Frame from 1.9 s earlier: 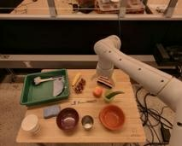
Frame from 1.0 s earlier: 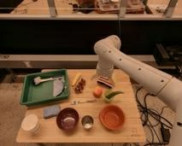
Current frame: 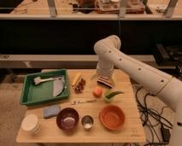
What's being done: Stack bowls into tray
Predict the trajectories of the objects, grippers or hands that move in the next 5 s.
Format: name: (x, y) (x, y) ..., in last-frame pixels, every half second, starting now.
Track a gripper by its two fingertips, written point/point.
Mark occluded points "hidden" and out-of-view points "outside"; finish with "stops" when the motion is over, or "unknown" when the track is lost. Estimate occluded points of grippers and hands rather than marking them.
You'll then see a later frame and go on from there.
robot's right gripper: (113, 86)/(93, 80) (113, 86)/(93, 80) (113, 86)/(93, 81) (120, 96)/(100, 88) (136, 114)/(115, 103) (137, 116)/(117, 104) (143, 123)/(125, 111) (137, 121)/(120, 110) (133, 120)/(117, 110) (132, 120)/(115, 110) (129, 120)/(114, 109)

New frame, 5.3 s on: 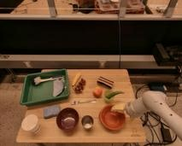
red-orange bowl: (112, 117) (111, 117) (111, 117) (111, 114) (111, 111) (104, 101) (87, 100) (77, 107) (72, 112) (69, 115) (69, 117)
robot's right gripper: (128, 121)/(113, 110) (125, 120)/(115, 113) (124, 119)/(117, 114) (123, 118)/(121, 117) (124, 115)/(121, 113) (117, 104)/(114, 102) (101, 102)/(98, 100) (90, 105)/(87, 105) (84, 108)/(82, 108) (82, 110)/(75, 111) (85, 108)/(69, 111)

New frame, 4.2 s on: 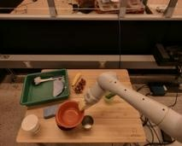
red-orange bowl: (70, 114) (69, 116) (68, 117) (68, 119) (67, 119) (66, 119) (64, 121) (60, 120) (59, 120) (59, 120) (58, 120)
dark purple bowl: (68, 119) hidden hidden hidden hidden hidden hidden (61, 122) hidden hidden hidden
robot's right gripper: (82, 109)/(80, 109) (83, 109)/(73, 111) (85, 107)/(68, 111) (86, 106)/(69, 109) (84, 108)/(68, 112) (80, 112)/(65, 116) (75, 114)/(70, 116) (72, 113)/(71, 113) (70, 115)/(69, 116) (74, 114)/(64, 117) (76, 110)/(60, 114)

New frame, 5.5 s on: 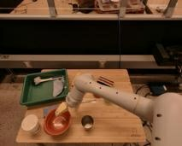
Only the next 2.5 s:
red-orange bowl: (57, 122) (57, 122) (56, 123) (57, 119) (57, 112) (57, 107)
robot's right gripper: (74, 111)/(57, 115) (72, 115)/(57, 120) (68, 118)/(62, 120) (67, 118)/(65, 118) (68, 115)/(67, 115) (68, 103)/(67, 103)

